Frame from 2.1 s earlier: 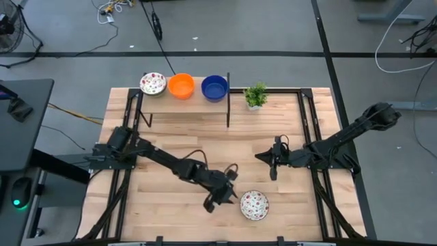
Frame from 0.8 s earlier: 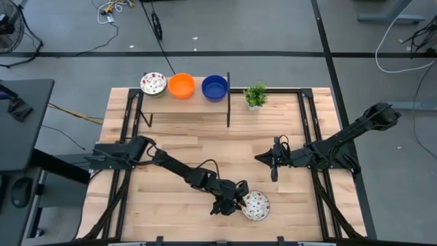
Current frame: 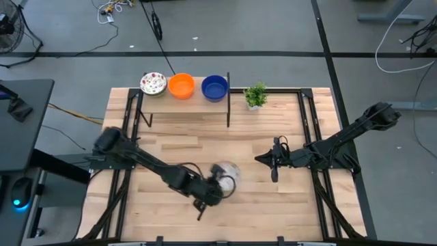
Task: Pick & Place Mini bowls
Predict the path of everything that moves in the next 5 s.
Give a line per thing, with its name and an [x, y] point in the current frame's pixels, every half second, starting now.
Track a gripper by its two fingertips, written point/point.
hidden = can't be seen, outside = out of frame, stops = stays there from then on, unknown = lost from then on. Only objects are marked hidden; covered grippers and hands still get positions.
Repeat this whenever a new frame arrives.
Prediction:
white floral patterned bowl: [226, 177] [180, 128] [159, 100] [142, 76] [149, 78] hidden hidden hidden hidden hidden hidden
robot's left gripper: [224, 190]/[223, 190] [185, 140]/[185, 140] [164, 102]/[164, 102] [152, 85]/[153, 85] [157, 86]/[157, 86] [159, 85]/[159, 86] [160, 82]/[160, 82] stops

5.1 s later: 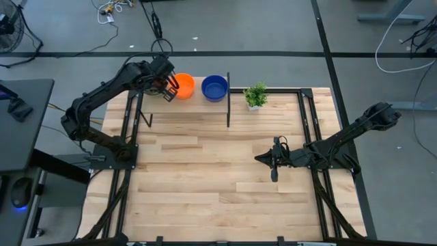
robot's left gripper: [162, 83]/[162, 84] [163, 84]/[164, 85] [162, 83]/[163, 84] [162, 83]/[163, 83] [163, 83]/[163, 84] [163, 85]/[164, 85] [164, 85]/[165, 86] [158, 83]/[166, 90] [143, 81]/[151, 87] [168, 124]/[169, 128] [170, 139]/[170, 139]

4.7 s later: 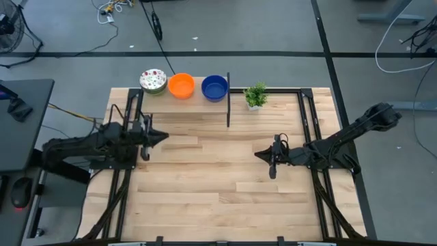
robot's left gripper: [169, 133]/[169, 135] [171, 142]/[171, 142] [170, 133]/[170, 133] [170, 137]/[170, 137] stops
robot's right gripper: [254, 155]/[254, 154] [254, 153]/[254, 152] [254, 153]/[254, 153] [256, 155]/[256, 154] [262, 147]/[262, 146] [271, 139]/[271, 139] [274, 138]/[274, 138] [275, 147]/[274, 147] [274, 148]/[273, 148] [275, 148]/[274, 147] [274, 145]/[274, 144]

